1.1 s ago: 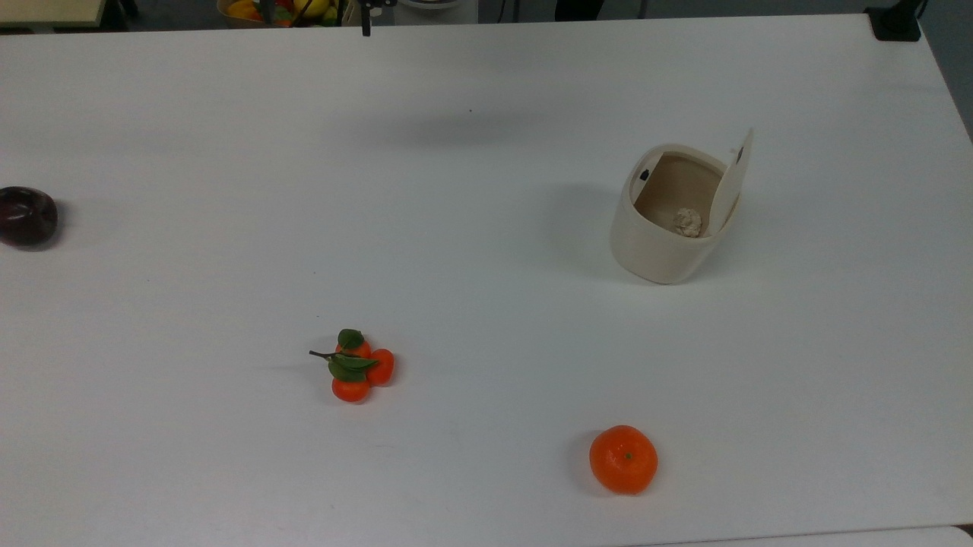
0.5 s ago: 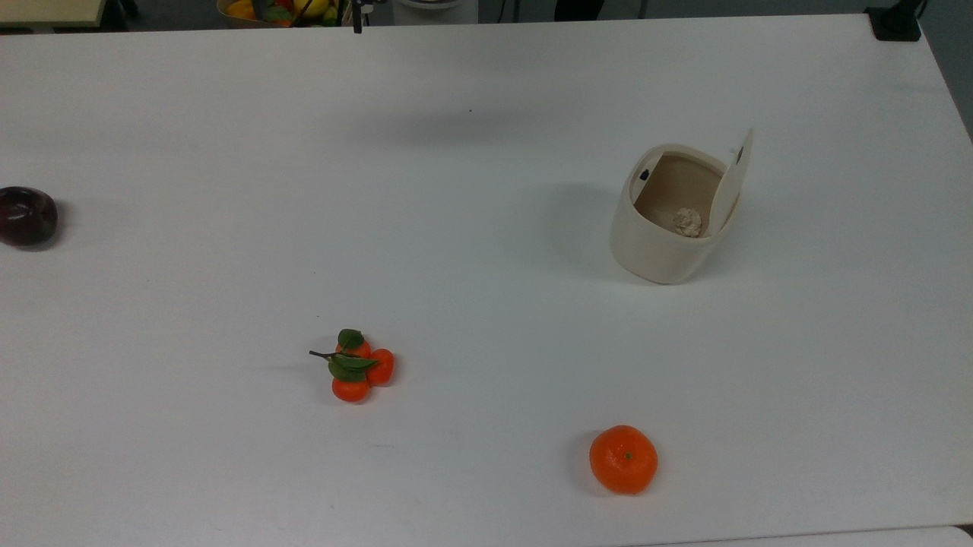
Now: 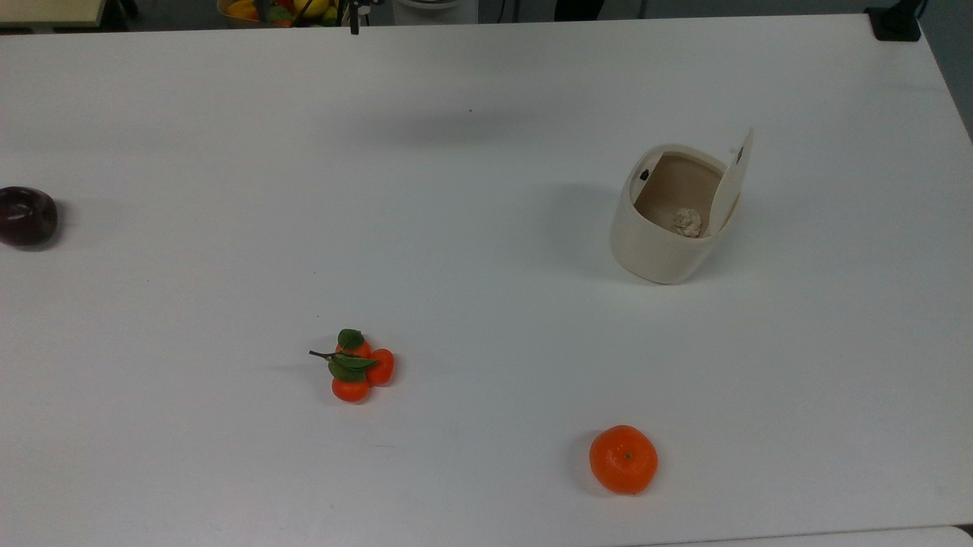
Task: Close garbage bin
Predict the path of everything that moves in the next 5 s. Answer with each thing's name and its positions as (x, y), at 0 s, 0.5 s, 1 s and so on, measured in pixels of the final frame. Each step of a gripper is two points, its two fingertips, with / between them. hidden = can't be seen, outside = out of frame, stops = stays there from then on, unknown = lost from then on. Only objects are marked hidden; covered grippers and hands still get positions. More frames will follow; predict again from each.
beige garbage bin lid: (730, 184) (730, 184) (730, 184) (730, 184) (730, 184) (730, 184) (729, 184) (718, 187) (698, 189) (684, 193) (684, 195)
gripper: (270, 19)/(353, 30) (310, 32)/(316, 33) (351, 47)/(351, 47) (521, 98)/(522, 98) (665, 107)/(666, 106) (753, 144)/(753, 144) (773, 158)/(774, 158) (734, 157)/(735, 156) (693, 164)/(694, 164) (673, 183)/(673, 183) (673, 184)/(673, 183)

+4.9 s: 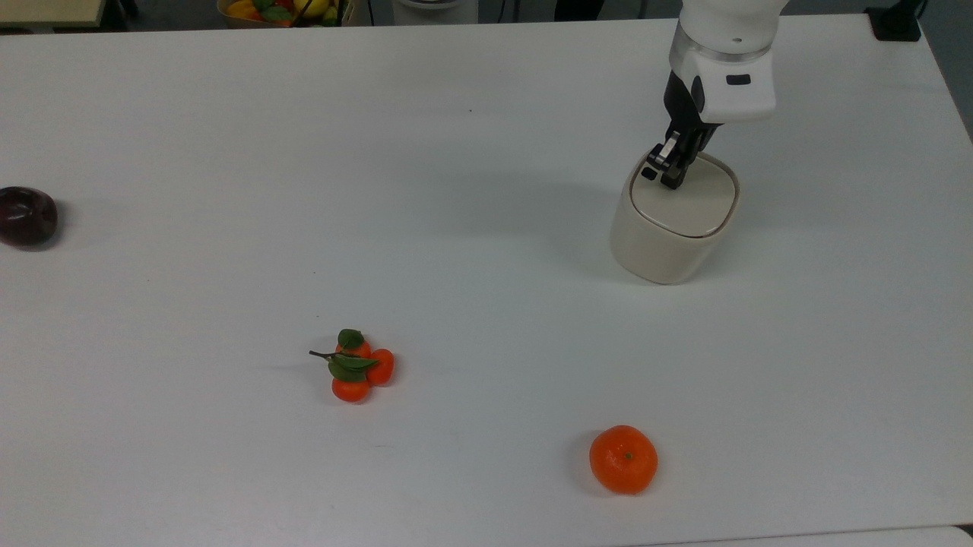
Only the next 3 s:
gripper: (673, 184)/(673, 183) (673, 184)/(673, 184) (673, 184)/(673, 184) (635, 181)/(635, 181) (500, 152)/(501, 152) (376, 89)/(377, 89) (331, 74)/(368, 77)

